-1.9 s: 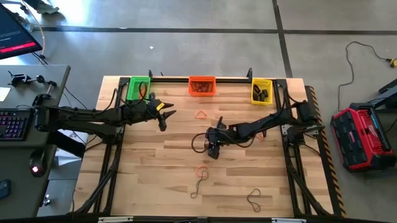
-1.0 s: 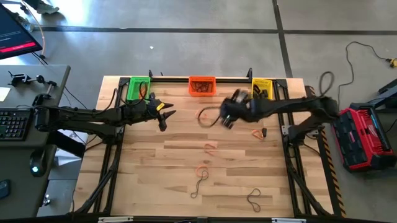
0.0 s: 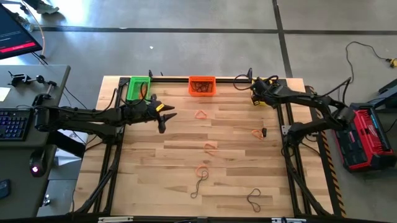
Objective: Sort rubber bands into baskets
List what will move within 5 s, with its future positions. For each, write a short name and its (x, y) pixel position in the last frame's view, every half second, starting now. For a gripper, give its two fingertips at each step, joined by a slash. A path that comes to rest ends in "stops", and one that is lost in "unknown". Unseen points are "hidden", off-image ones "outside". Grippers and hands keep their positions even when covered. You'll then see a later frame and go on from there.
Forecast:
orange rubber band: (210, 149) (210, 149) (210, 149) (210, 149) hidden hidden hidden (201, 142) (198, 141) (195, 137) hidden
robot's left gripper: (175, 108)/(177, 113) (176, 111)/(177, 116) (184, 120)/(185, 122) (185, 124)/(185, 125) (185, 124)/(185, 125) (185, 124)/(185, 125) (193, 136)/(193, 139) (201, 137)/(201, 144) (201, 140)/(200, 143) (194, 133)/(194, 133) (163, 99)/(163, 99)
robot's right gripper: (268, 93)/(268, 93) (261, 91)/(267, 88) (226, 126)/(230, 119) (212, 152)/(214, 144) (212, 154)/(214, 147) (212, 146)/(212, 145) (206, 143)/(206, 143) (203, 142)/(203, 142) (202, 144)/(202, 144) (201, 144)/(203, 136) (202, 142)/(204, 134)

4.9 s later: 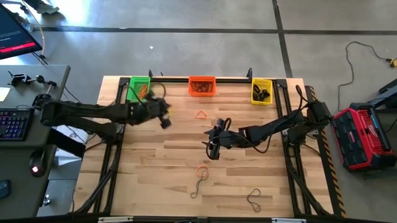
orange rubber band: (200, 115) (200, 115) (200, 115) (200, 115) (200, 115) (200, 115) (200, 115) (200, 115) (201, 115) (201, 115) (188, 106)
robot's left gripper: (172, 106)/(172, 106) (142, 89)/(142, 89) (134, 89)/(134, 89) (138, 86)/(138, 86) (139, 87)/(140, 88) (143, 85)/(146, 88) (172, 96)/(174, 100) (188, 111)/(190, 115) (195, 111)/(197, 116) (197, 112)/(198, 115) (186, 101)/(186, 102)
robot's right gripper: (202, 142)/(204, 134) (202, 140)/(204, 132) (202, 140)/(204, 132) (202, 140)/(205, 133) (203, 141)/(205, 133) (203, 142)/(205, 134) (212, 144)/(214, 137) (214, 138)/(217, 131) stops

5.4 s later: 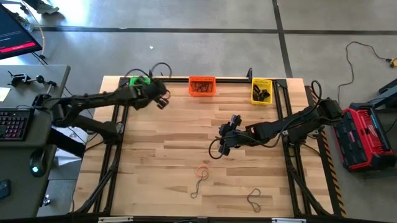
orange rubber band: (166, 96) (144, 90) (143, 93) (143, 94) hidden hidden (143, 94) stops
robot's left gripper: (158, 88)/(158, 88) (136, 83)/(136, 83) (137, 89)/(137, 89) (138, 83)/(141, 87) (148, 90)/(152, 93) (170, 105)/(170, 105) (174, 114)/(174, 114) (174, 115)/(174, 115) (175, 115)/(175, 115) (176, 120)/(176, 120) (176, 119)/(176, 119)
robot's right gripper: (216, 137)/(219, 129) (216, 137)/(219, 129) (216, 137)/(219, 129) (216, 138)/(219, 130) (218, 144)/(220, 135) (236, 171)/(239, 163) (255, 195)/(257, 186) (252, 198)/(252, 189) (254, 198)/(253, 193) (252, 186)/(252, 186) (237, 147)/(237, 147)

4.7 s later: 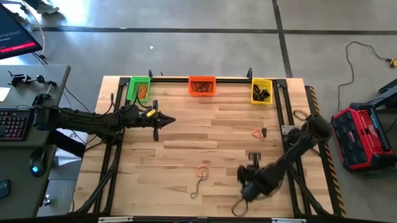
robot's right gripper: (248, 171)/(248, 171) (229, 131)/(229, 131) (215, 93)/(215, 93) (210, 83)/(210, 83) (205, 83)/(205, 83) (204, 87)/(205, 84) (199, 85)/(200, 83) (206, 102)/(206, 102) (239, 122)/(239, 122) (253, 131)/(255, 130) (253, 132)/(257, 128)

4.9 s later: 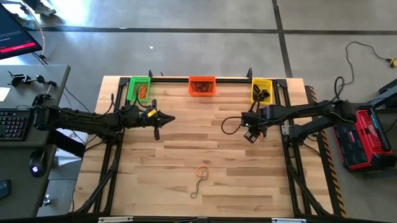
orange rubber band: (257, 134) (257, 134) (252, 131) (249, 131) (249, 133) hidden hidden (213, 134) stops
robot's left gripper: (175, 118)/(175, 118) (175, 119)/(175, 119) (175, 119)/(175, 119) (178, 124)/(178, 125) (185, 127)/(185, 131) (185, 127)/(185, 131) (185, 127)/(185, 132) (196, 128)/(197, 135) (208, 131)/(208, 140) (211, 130)/(211, 138) (211, 128)/(212, 137)
robot's right gripper: (253, 131)/(256, 127) (251, 135)/(254, 131) (252, 132)/(252, 131) (224, 127)/(224, 127) (246, 132)/(249, 129) (249, 137)/(250, 136) (222, 132)/(222, 132) (213, 131)/(213, 131) stops

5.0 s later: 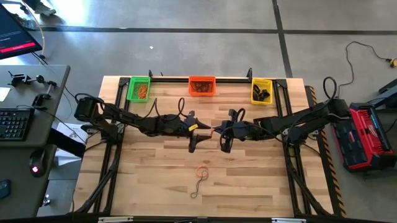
orange rubber band: (212, 133) (212, 132) (211, 131) (202, 122) (177, 106) hidden hidden hidden hidden (143, 91) (143, 91)
robot's left gripper: (211, 128)/(212, 137) (211, 126)/(212, 134) (211, 131)/(211, 132) (204, 126)/(205, 126) (179, 102)/(179, 102) (145, 87)/(145, 87) (140, 86)/(141, 86) (139, 87)/(142, 89) (153, 90)/(155, 93) (177, 126)/(178, 129) (179, 141)/(179, 143)
robot's right gripper: (213, 129)/(213, 129) (213, 129)/(213, 129) (213, 131)/(213, 131) (213, 132)/(215, 126) (214, 131)/(217, 123) (214, 131)/(217, 123) (214, 131)/(217, 123) (215, 131)/(218, 123) (215, 132)/(218, 124) (210, 156)/(211, 148) (206, 176)/(206, 170)

